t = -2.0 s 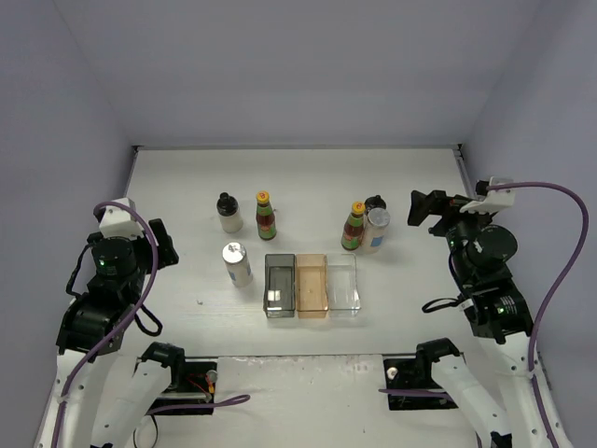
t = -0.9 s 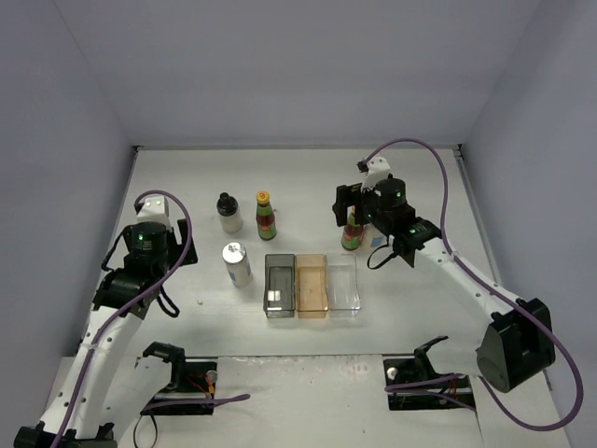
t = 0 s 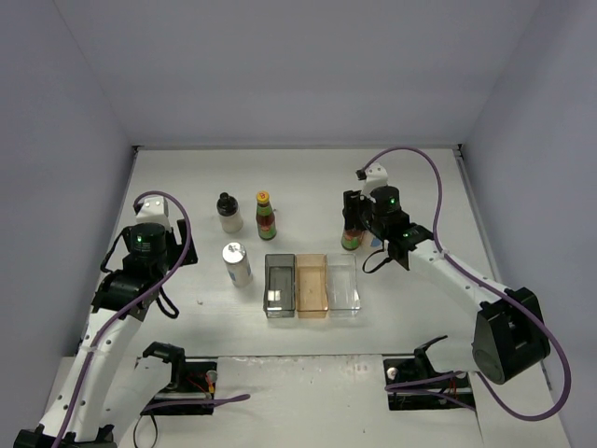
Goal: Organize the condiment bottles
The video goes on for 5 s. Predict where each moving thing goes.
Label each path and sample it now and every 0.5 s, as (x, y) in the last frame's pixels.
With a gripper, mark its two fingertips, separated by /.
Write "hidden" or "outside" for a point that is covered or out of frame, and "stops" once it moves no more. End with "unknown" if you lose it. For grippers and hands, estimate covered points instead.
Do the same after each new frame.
yellow-capped sauce bottle: (354, 227) (355, 232) (356, 224) (354, 260) (349, 286) (342, 295) stops
yellow-capped sauce bottle: (265, 217) (265, 217) (265, 217) (265, 217) (265, 217) (265, 217) (265, 217) (265, 217) (265, 216) (275, 217) (326, 233)
robot's left gripper: (160, 250)/(190, 245) (160, 250)/(190, 245) (160, 250)/(190, 245) (159, 250)/(189, 245) (159, 251)/(189, 246) (161, 249)/(190, 244) (185, 230)/(213, 228) (240, 198)/(265, 202) (260, 202)/(282, 208) (272, 202)/(282, 206) (328, 219)/(336, 228)
robot's right gripper: (345, 211)/(361, 207) (349, 214)/(359, 212) (353, 204)/(364, 200) (349, 239)/(359, 234) (344, 266)/(352, 261) (330, 279)/(347, 266) (329, 266)/(357, 249) (327, 226)/(360, 210) (339, 210)/(372, 198) (341, 212)/(373, 200) (361, 204)/(397, 199)

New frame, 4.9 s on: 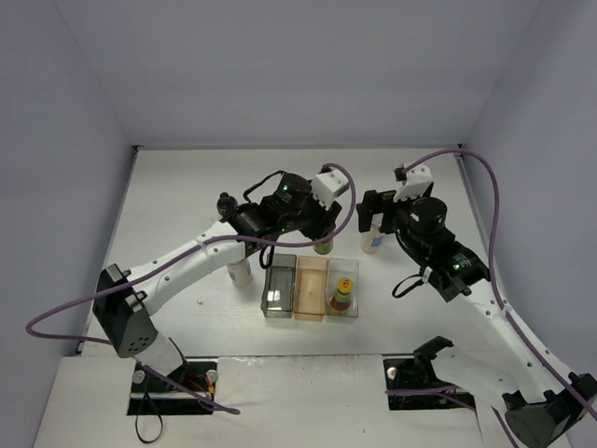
yellow-capped sauce bottle: (325, 231) (339, 255) (341, 265) (341, 271) stops
silver-lidded shaker with blue label: (375, 231) (375, 231) (375, 231) (375, 231) (375, 231) (375, 231) (375, 231) (368, 230) (348, 228) (324, 229) (312, 252)
robot's left gripper: (326, 217)/(334, 226) (348, 244)/(355, 254) (349, 257)/(355, 267) (350, 260)/(359, 273) (346, 247)/(362, 268) (341, 236)/(358, 256) (308, 201)/(333, 219) (240, 209)/(270, 219) (213, 212)/(243, 217) (199, 228)/(227, 230) (194, 225)/(222, 226)
robot's right gripper: (358, 205)/(394, 199) (396, 195)/(433, 200) (394, 201)/(430, 206) (391, 202)/(426, 207) (382, 207)/(417, 211) (375, 210)/(408, 212) (366, 214)/(396, 216) (366, 218)/(385, 219) (339, 200)/(358, 195) (310, 218)/(325, 204) (301, 257)/(311, 239)

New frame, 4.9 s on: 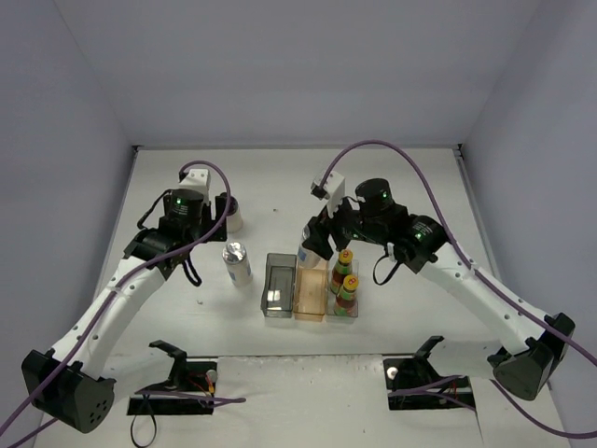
silver-lidded shaker with blue label: (312, 245) (310, 275) (309, 290) stops
silver-lidded shaker with blue label: (237, 264) (237, 264) (237, 264) (237, 264) (237, 264) (237, 264) (239, 260) (255, 239) (305, 246) (313, 256) (312, 262)
robot's left gripper: (194, 225)/(222, 225) (193, 225)/(221, 226) (194, 227)/(222, 227) (202, 228)/(229, 230) (211, 233)/(237, 236) (229, 241)/(254, 248) (227, 249)/(250, 255) (245, 223)/(263, 229) (308, 230)/(322, 242) (311, 239)/(326, 251) (310, 243)/(324, 256)
robot's right gripper: (303, 244)/(315, 227) (298, 281)/(306, 263) (299, 291)/(307, 273) (299, 295)/(308, 275) (297, 297)/(307, 273) (293, 244)/(315, 217) (325, 211)/(354, 195) (337, 212)/(368, 198) (365, 200)/(401, 195) (375, 201)/(410, 200) (375, 202)/(410, 201)

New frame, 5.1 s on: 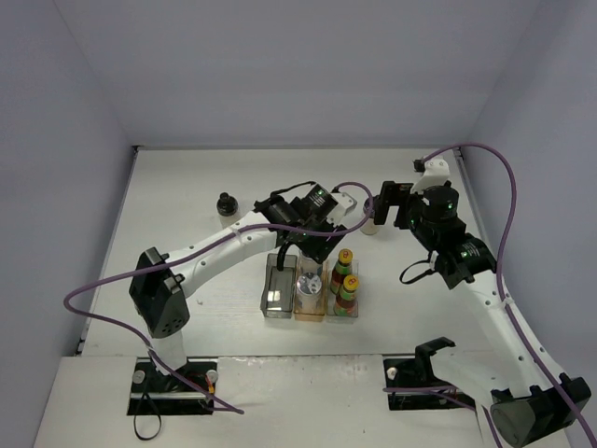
black-capped white bottle: (372, 215) (372, 215) (372, 215) (372, 215) (372, 215) (372, 215) (371, 213) (338, 191) (297, 204) (279, 246) (273, 275)
robot's left gripper: (312, 245)/(326, 258) (310, 241)/(331, 259) (282, 210)/(309, 224) (211, 222)/(240, 225) (202, 230)/(230, 232) (201, 229)/(230, 231) (201, 229)/(230, 231) (190, 227)/(220, 228) (181, 229)/(211, 229) stops
robot's right gripper: (376, 203)/(411, 202) (375, 203)/(410, 203) (369, 204)/(401, 205) (360, 203)/(390, 205) (359, 203)/(389, 204) (371, 197)/(383, 198) (374, 198)/(379, 198) (345, 168)/(349, 166) (286, 191)/(289, 188) (262, 235)/(264, 231) (266, 265)/(268, 260)

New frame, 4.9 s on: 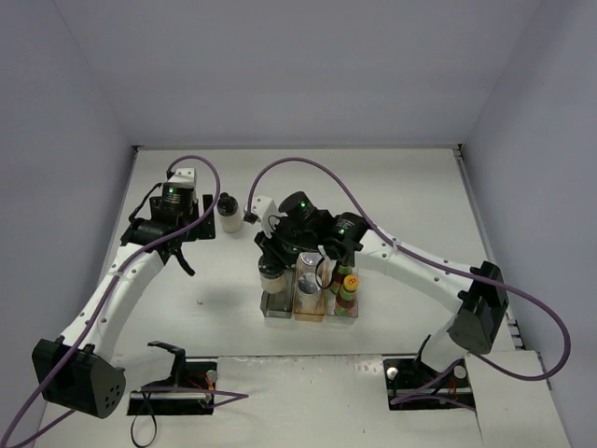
black-capped white bottle: (272, 272) (274, 284) (277, 290) (279, 290) (279, 289) (279, 289) (279, 289) (279, 289) (279, 289) (278, 293) (276, 296)
black-capped white bottle: (229, 213) (229, 213) (229, 213) (229, 213) (229, 213) (230, 213) (242, 216) (263, 222) (276, 244) (280, 262) (280, 268)
robot's left gripper: (179, 230)/(208, 228) (180, 230)/(209, 228) (187, 229)/(215, 228) (199, 218)/(227, 217) (217, 192)/(243, 192) (226, 201)/(240, 201) (234, 202)/(240, 202) (263, 202)/(269, 204) (282, 231)/(288, 234) (282, 246)/(288, 249) (282, 253)/(288, 257)
robot's right gripper: (264, 260)/(266, 256) (266, 281)/(268, 277) (260, 293)/(268, 274) (266, 250)/(279, 228) (326, 203)/(347, 189) (335, 208)/(356, 195) (334, 210)/(355, 198) (338, 208)/(360, 196) (344, 204)/(367, 194) stops

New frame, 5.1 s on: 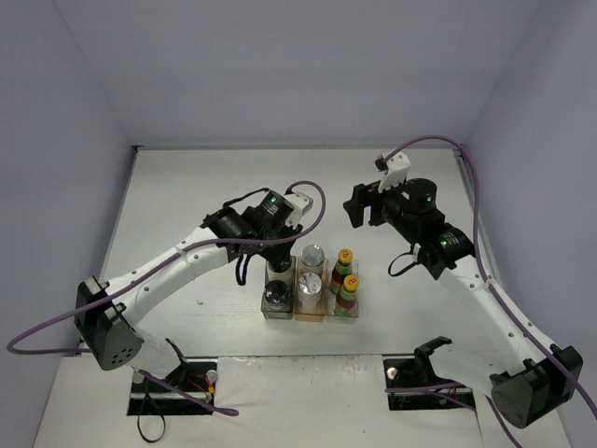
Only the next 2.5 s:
robot's left gripper: (281, 254)/(287, 258) (282, 258)/(287, 262) (278, 250)/(297, 262) (221, 208)/(249, 213) (160, 218)/(190, 214) (159, 225)/(189, 222)
robot's right gripper: (345, 204)/(369, 194) (347, 204)/(370, 195) (347, 204)/(371, 195) (360, 197)/(387, 192) (410, 185)/(448, 192) (427, 189)/(467, 200)

